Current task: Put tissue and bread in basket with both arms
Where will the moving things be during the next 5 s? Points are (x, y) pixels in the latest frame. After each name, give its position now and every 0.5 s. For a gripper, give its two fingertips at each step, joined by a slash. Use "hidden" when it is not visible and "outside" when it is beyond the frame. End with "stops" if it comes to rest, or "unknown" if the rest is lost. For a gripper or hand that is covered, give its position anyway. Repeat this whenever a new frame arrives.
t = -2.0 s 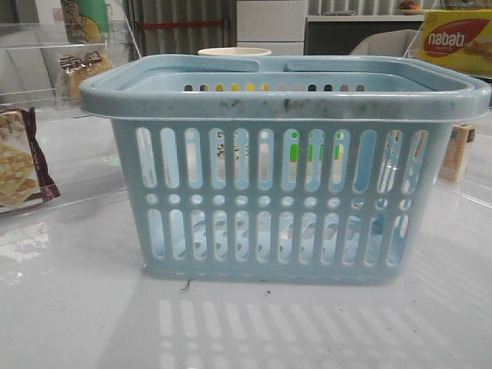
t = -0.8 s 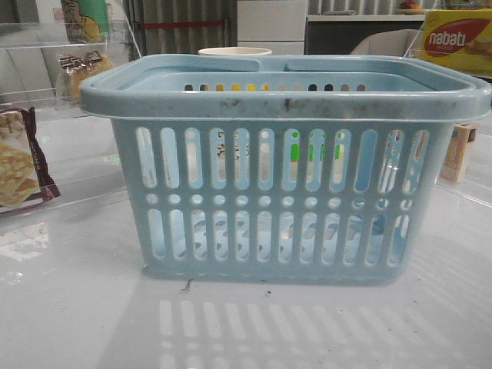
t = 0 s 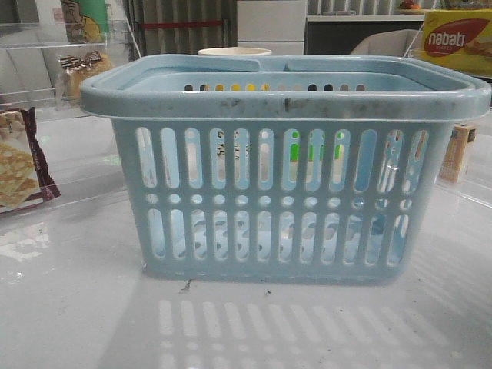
black tissue pack: hidden hidden hidden hidden hidden hidden (321, 38) (301, 126) (340, 233) stops
right gripper: outside outside outside outside outside outside (309, 37)/(342, 42) (287, 102)/(330, 103) (288, 34)/(343, 52) outside outside

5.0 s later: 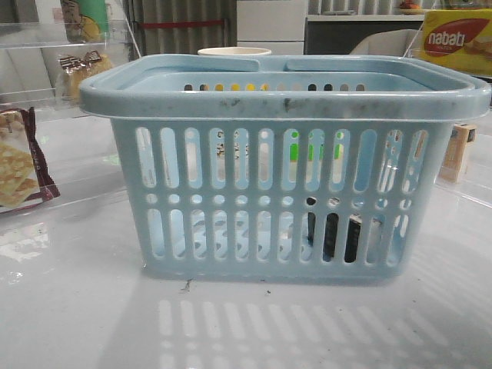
bread in clear wrapper: (85, 76) (85, 76) (85, 76) (83, 75) (81, 46) (154, 1) (244, 63) (233, 192) (237, 206) stops
left gripper: outside (2, 22)/(78, 45) (23, 51)/(89, 49) (51, 75)/(95, 71) (55, 40)/(77, 39) outside (223, 51)/(241, 56) (218, 53)/(261, 62) outside outside outside

